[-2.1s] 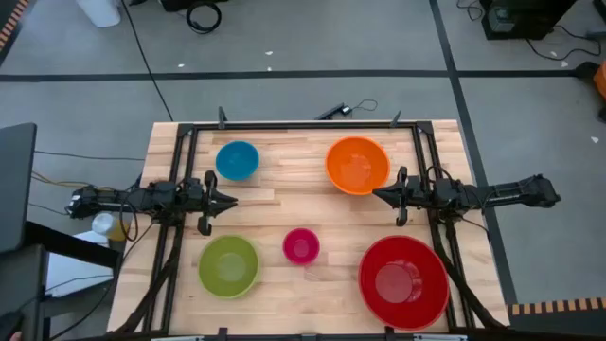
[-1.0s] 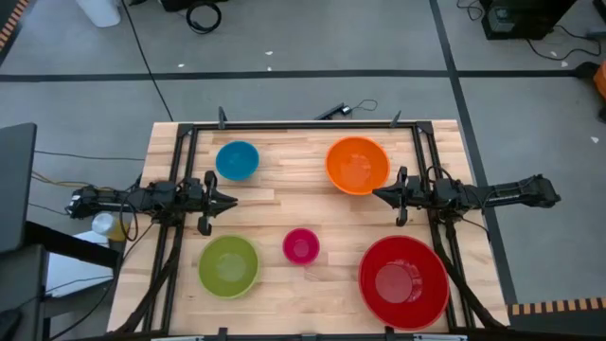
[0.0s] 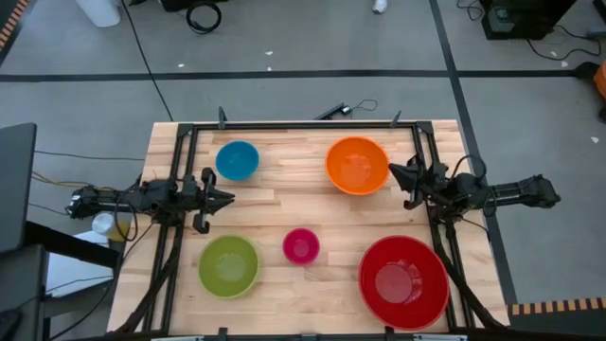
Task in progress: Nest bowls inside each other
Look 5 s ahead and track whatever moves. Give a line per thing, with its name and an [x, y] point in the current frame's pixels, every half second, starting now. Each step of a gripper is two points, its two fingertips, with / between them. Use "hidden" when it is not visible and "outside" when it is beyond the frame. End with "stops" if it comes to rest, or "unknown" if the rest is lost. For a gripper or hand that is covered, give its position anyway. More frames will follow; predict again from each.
orange bowl: [357, 165] [357, 165] [357, 165] [357, 165] [357, 165] [357, 165] [383, 179] [406, 209] [416, 254] [407, 268] [403, 269]
robot's left gripper: [235, 197]/[234, 200] [235, 194]/[235, 197] [238, 185]/[240, 191] [238, 182]/[240, 188] [237, 179]/[239, 185] [238, 177]/[241, 182] [240, 180]/[242, 186] [240, 181]/[242, 187] [242, 190]/[244, 196] [241, 189]/[244, 194] [238, 208]/[239, 213]
robot's right gripper: [388, 165]/[388, 165] [372, 184]/[372, 183] [372, 166]/[378, 162] [372, 156]/[382, 152] [374, 151]/[388, 147] [378, 163]/[387, 159] [397, 159]/[398, 159] [422, 189]/[422, 188] [420, 231]/[420, 230] [404, 232]/[408, 224] [345, 199]/[349, 189]

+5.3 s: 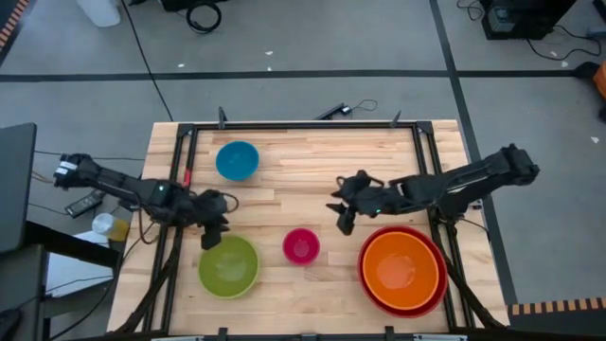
green bowl: [229, 266] [229, 270] [229, 273] [228, 272] [242, 254] [257, 237] [270, 221] [282, 217] [333, 209] [380, 250] [396, 271]
robot's left gripper: [228, 224]/[229, 230] [225, 230]/[227, 240] [225, 235]/[225, 245] [227, 241]/[227, 248] [242, 242]/[242, 242] [251, 211]/[251, 211] [261, 193]/[261, 193] [269, 190]/[270, 192] [266, 188]/[270, 197] [262, 186]/[266, 195] [253, 183]/[258, 192]
robot's right gripper: [327, 206]/[331, 197] [321, 214]/[325, 204] [318, 215]/[323, 206] [317, 217]/[321, 207] [300, 225]/[303, 217] [292, 199]/[298, 187] [278, 198]/[283, 183] [288, 192]/[289, 189] [337, 182]/[338, 181] [396, 225]/[396, 224] [392, 246]/[394, 239]

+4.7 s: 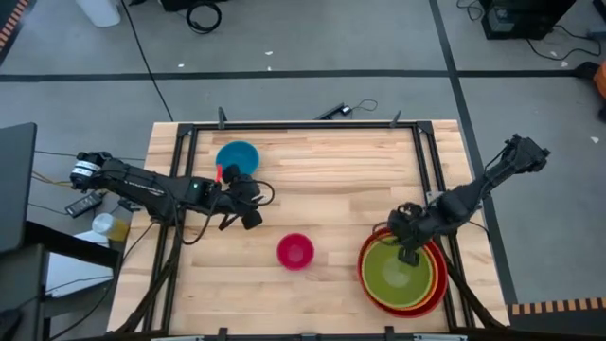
blue bowl: [237, 161] [237, 161] [237, 161] [237, 160] [258, 172] [276, 186] [284, 190] [293, 190] [348, 200] [386, 240] [397, 271]
robot's left gripper: [258, 186]/[262, 195] [249, 179]/[254, 187] [244, 170]/[249, 178] [246, 171]/[251, 178] [259, 183]/[259, 183] [276, 206]/[276, 207] [277, 204]/[277, 205] [286, 208]/[285, 210] [296, 213]/[296, 226] [298, 224]/[298, 238] [297, 230]/[296, 243]
robot's right gripper: [394, 243]/[394, 242] [386, 240]/[387, 233] [371, 223]/[373, 215] [368, 224]/[369, 216] [357, 195]/[361, 189] [316, 176]/[320, 171] [294, 179]/[300, 170] [298, 178]/[298, 177] [358, 172]/[358, 171] [389, 215]/[389, 214] [396, 251]/[397, 247]

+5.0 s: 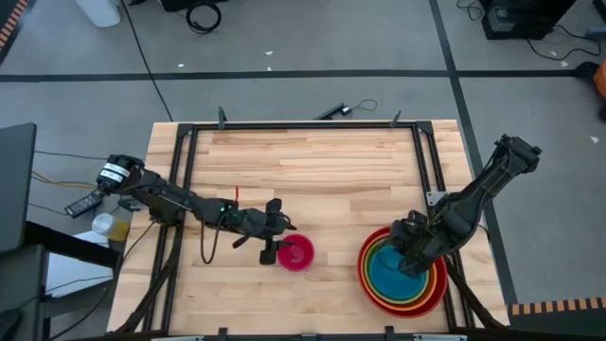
small pink bowl: [295, 252] [295, 252] [295, 252] [295, 252] [291, 259] [287, 266] [283, 273] [281, 276] [279, 276] [263, 293] [276, 305]
robot's left gripper: [297, 230]/[296, 243] [296, 230]/[295, 243] [286, 220]/[287, 232] [282, 219]/[285, 231] [282, 219]/[285, 232] [281, 221]/[284, 234] [281, 221]/[283, 234] [277, 228]/[280, 241] [276, 227]/[279, 240] [273, 228]/[275, 241] [253, 261]/[253, 274]
robot's right gripper: [396, 251]/[397, 247] [384, 243]/[386, 234] [332, 221]/[335, 212] [309, 235]/[312, 227] [303, 245]/[306, 238] [297, 247]/[299, 240] [293, 257]/[295, 250] [285, 271]/[285, 263] [296, 242]/[296, 242] [285, 252]/[286, 245] [276, 269]/[276, 256]

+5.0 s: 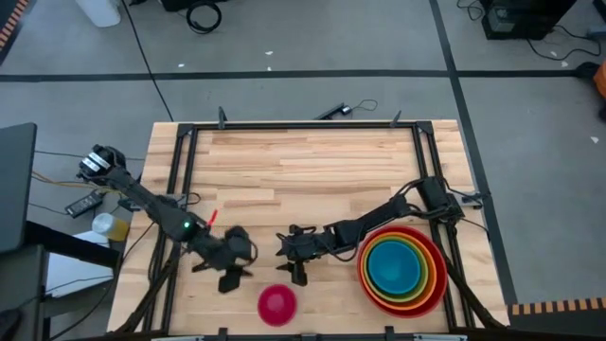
small pink bowl: [276, 305] [276, 302] [276, 294] [277, 284] [277, 275] [283, 257] [300, 235] [348, 226] [384, 243] [391, 264] [392, 268]
robot's left gripper: [253, 261]/[253, 274] [265, 267]/[267, 281] [267, 274]/[268, 289] [270, 281]/[270, 294] [275, 265]/[275, 266] [284, 235]/[284, 236] [287, 227]/[288, 228] [279, 210]/[281, 219] [267, 208]/[269, 218] [268, 200]/[271, 209] [268, 190]/[271, 200]
robot's right gripper: [276, 269]/[276, 256] [277, 255]/[280, 243] [279, 255]/[282, 243] [280, 257]/[282, 245] [292, 241]/[297, 230] [289, 241]/[293, 229] [295, 228]/[296, 226] [350, 194]/[350, 193] [396, 246]/[396, 245] [397, 253]/[401, 242] [376, 198]/[384, 188]

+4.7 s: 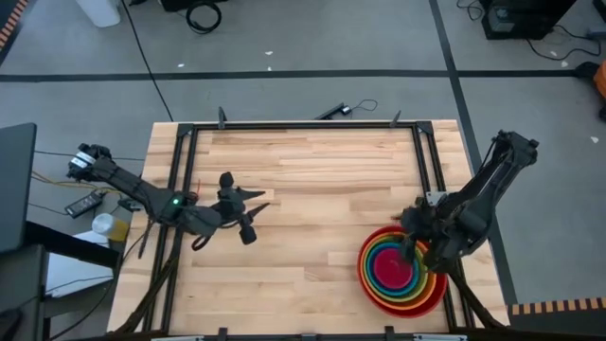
robot's left gripper: [265, 192]/[269, 202] [270, 196]/[273, 206] [242, 182]/[245, 191] [237, 191]/[238, 200] [241, 190]/[242, 198] [240, 191]/[241, 199] [234, 191]/[234, 200] [235, 196]/[235, 204] [237, 197]/[236, 205] [235, 189]/[236, 197] [236, 190]/[237, 198]
robot's right gripper: [387, 235]/[392, 221] [348, 214]/[351, 205] [332, 186]/[332, 180] [366, 186]/[367, 181] [368, 193]/[368, 189] [371, 197]/[371, 192] [371, 199]/[371, 195] [372, 199]/[371, 194] [372, 203]/[371, 198] [372, 201]/[371, 196] [377, 193]/[377, 188]

